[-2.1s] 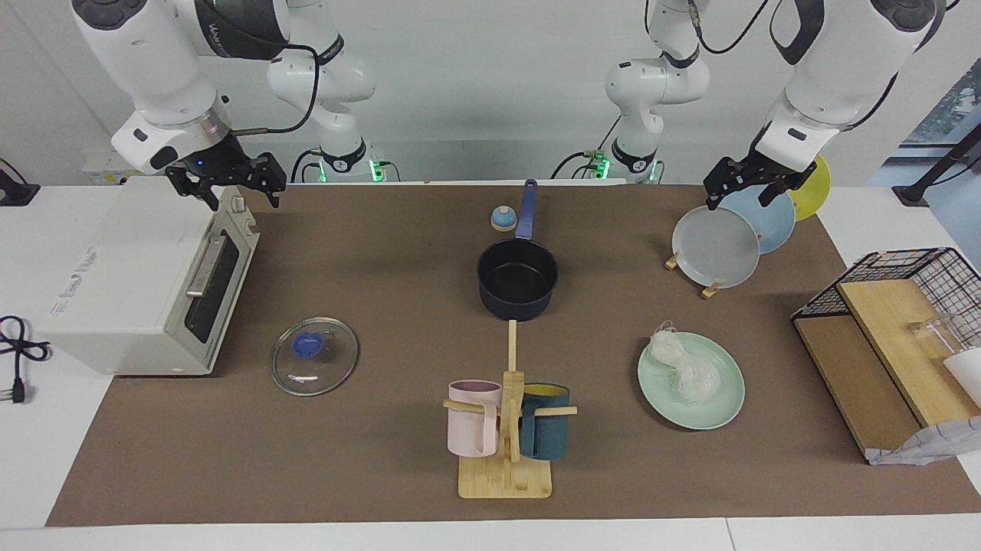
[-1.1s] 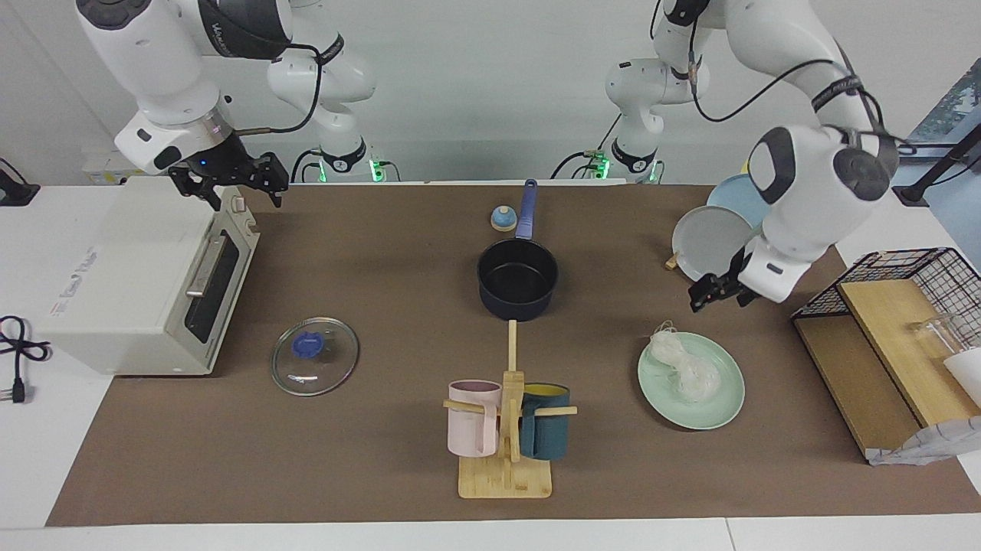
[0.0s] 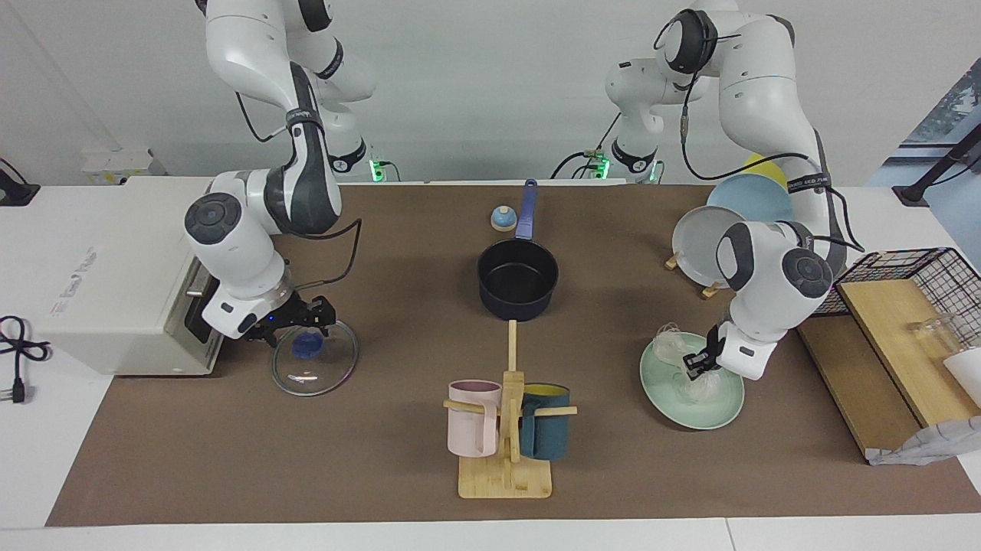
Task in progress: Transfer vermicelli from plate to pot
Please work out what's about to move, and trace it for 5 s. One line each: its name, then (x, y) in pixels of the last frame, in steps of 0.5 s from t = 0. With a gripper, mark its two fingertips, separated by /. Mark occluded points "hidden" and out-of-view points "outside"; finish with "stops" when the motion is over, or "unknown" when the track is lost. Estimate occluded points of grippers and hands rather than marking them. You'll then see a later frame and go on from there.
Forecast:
white vermicelli bundle: (685, 364) (682, 324) (603, 208) (538, 232) (518, 266) (518, 280) stops
glass lid with blue knob: (314, 355) (314, 355) (314, 355) (315, 355) (321, 352) (352, 338) (425, 306) (491, 279) (516, 271) stops
robot's left gripper: (694, 378)/(705, 375) (694, 344)/(701, 342) (614, 218)/(622, 216) (529, 238)/(537, 237) (524, 277)/(531, 275) (518, 279)/(538, 274) (615, 239)/(659, 233) (693, 232)/(741, 231) (696, 229)/(744, 227) (719, 224)/(770, 220) (714, 217)/(765, 213)
robot's right gripper: (276, 343)/(324, 334) (285, 354)/(330, 345) (291, 354)/(332, 346) (296, 355)/(328, 347) (297, 354)/(328, 346) (329, 338)/(361, 329) (412, 300)/(445, 295) (486, 269)/(517, 268) (503, 265)/(532, 265) stops

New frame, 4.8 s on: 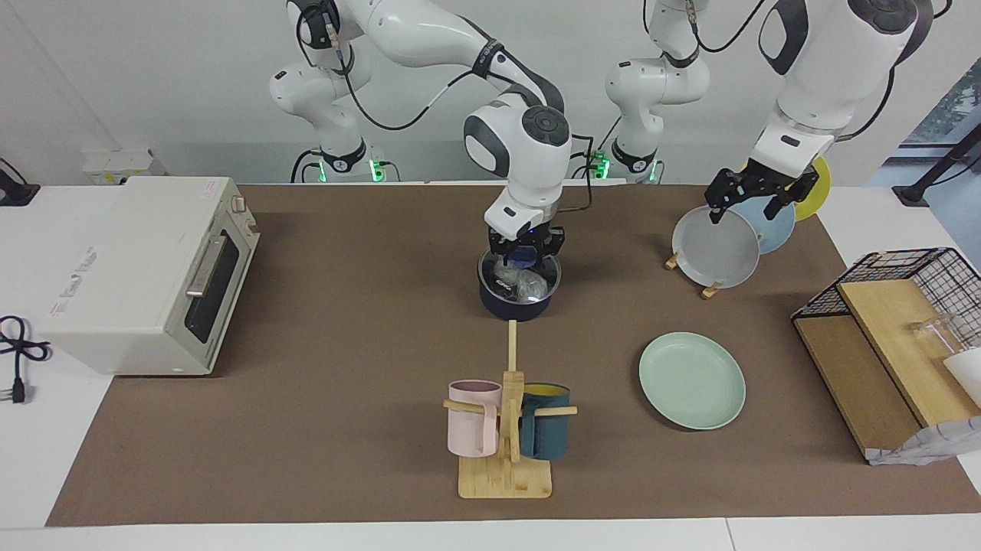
robot's right gripper: (507, 264)/(536, 264) (506, 264)/(535, 264) (508, 262)/(537, 263) (508, 262)/(537, 263) (503, 262)/(532, 263) (498, 261)/(536, 263) (450, 274)/(497, 277) (325, 239)/(380, 240) (256, 217)/(312, 215) (247, 214)/(300, 212) (237, 219)/(292, 218)

